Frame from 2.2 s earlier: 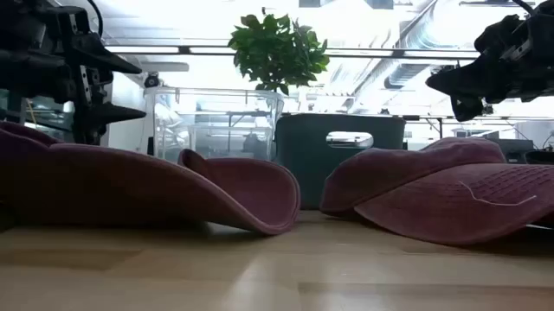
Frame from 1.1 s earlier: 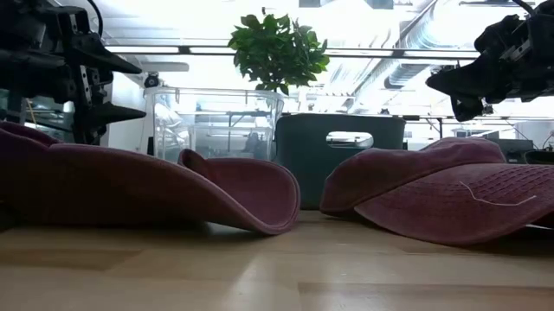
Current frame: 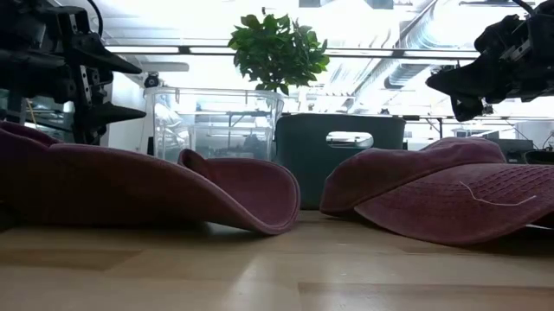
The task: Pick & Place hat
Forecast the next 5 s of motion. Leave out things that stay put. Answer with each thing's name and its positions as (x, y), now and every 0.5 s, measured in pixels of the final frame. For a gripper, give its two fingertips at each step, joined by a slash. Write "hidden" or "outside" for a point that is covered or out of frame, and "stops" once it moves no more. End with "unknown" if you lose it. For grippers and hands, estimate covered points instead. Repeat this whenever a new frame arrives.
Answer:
robot's left gripper: (143, 114)/(141, 75) (143, 114)/(141, 75) (143, 114)/(141, 75) (143, 115)/(142, 75) (143, 114)/(142, 75) (146, 107)/(147, 72) (131, 90)/(144, 56) (84, 93)/(120, 74) (50, 90)/(103, 82) outside/(35, 83) outside

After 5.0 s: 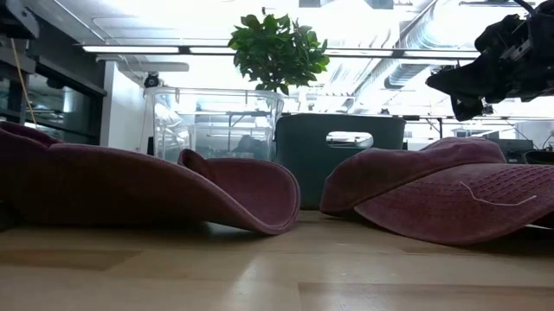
dark gray baseball cap: (5, 213) (5, 213) (5, 213) (5, 213) (5, 213) (5, 213) (5, 210) (5, 208) (4, 202) (5, 148) (13, 84)

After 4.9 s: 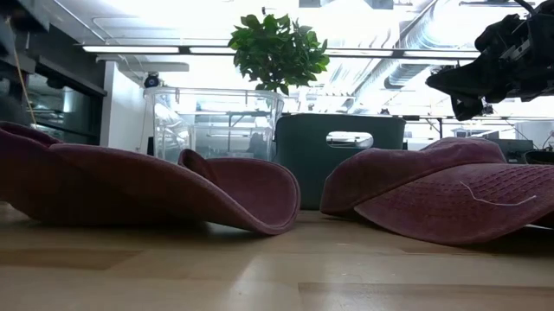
dark gray baseball cap: (7, 97) (36, 35) (48, 13) (50, 12) (123, 18) (188, 36) (220, 62) (227, 89) (227, 113) (225, 128) (224, 135)
robot's left gripper: outside (4, 14)/(4, 14) outside outside outside (209, 21)/(209, 21) (232, 42)/(232, 42) (238, 72)/(238, 72) (240, 91)/(240, 91) (236, 103)/(236, 103) (232, 111)/(232, 111)

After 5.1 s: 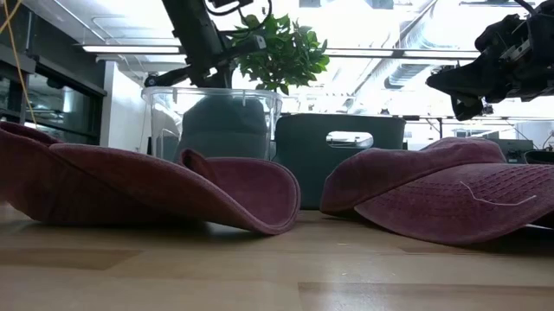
dark gray baseball cap: (224, 136) (224, 140) (223, 144) (223, 146) stops
robot's left gripper: (232, 111)/(232, 111) (227, 113)/(237, 109) (220, 105)/(240, 98) (229, 80)/(248, 70) (211, 67)/(231, 53) (148, 42)/(174, 31) (79, 52)/(114, 36) outside outside (14, 120)/outside (38, 150)/outside

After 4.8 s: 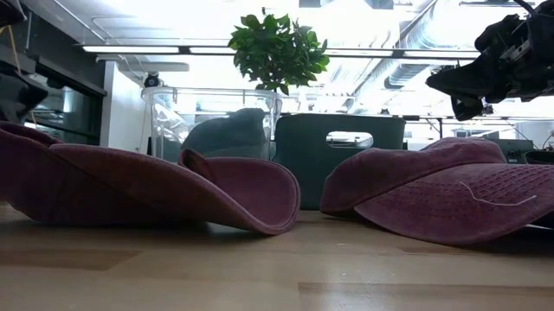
maroon baseball cap: (134, 186) (134, 186) (142, 185) (146, 185) (126, 175) (138, 104) (182, 57) (216, 33) (243, 24) (271, 15) (280, 12)
robot's left gripper: (21, 143)/outside (66, 163)/(19, 159) (94, 184)/(64, 183) (84, 184)/(73, 184) (30, 168)/(30, 168) outside outside outside outside outside outside
robot's right gripper: (428, 79)/(428, 79) (428, 79)/(428, 79) (428, 79)/(428, 79) (428, 79)/(428, 79) (428, 79)/(428, 79) (428, 79)/(428, 79) (428, 79)/(428, 79) (428, 79)/(428, 79) (429, 77)/(429, 77) (442, 31)/(442, 32) (443, 30)/(443, 30)

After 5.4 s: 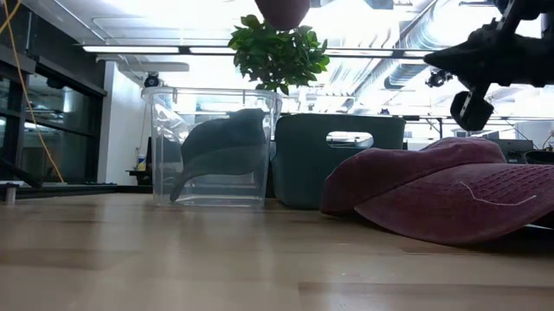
maroon baseball cap: (283, 10) (280, 11) (277, 12) (261, 16) (249, 19) (256, 20) (263, 20) (269, 20) (274, 18) (279, 16) (282, 15)
robot's right gripper: (425, 55)/(425, 55) outside outside outside outside outside outside outside outside outside outside

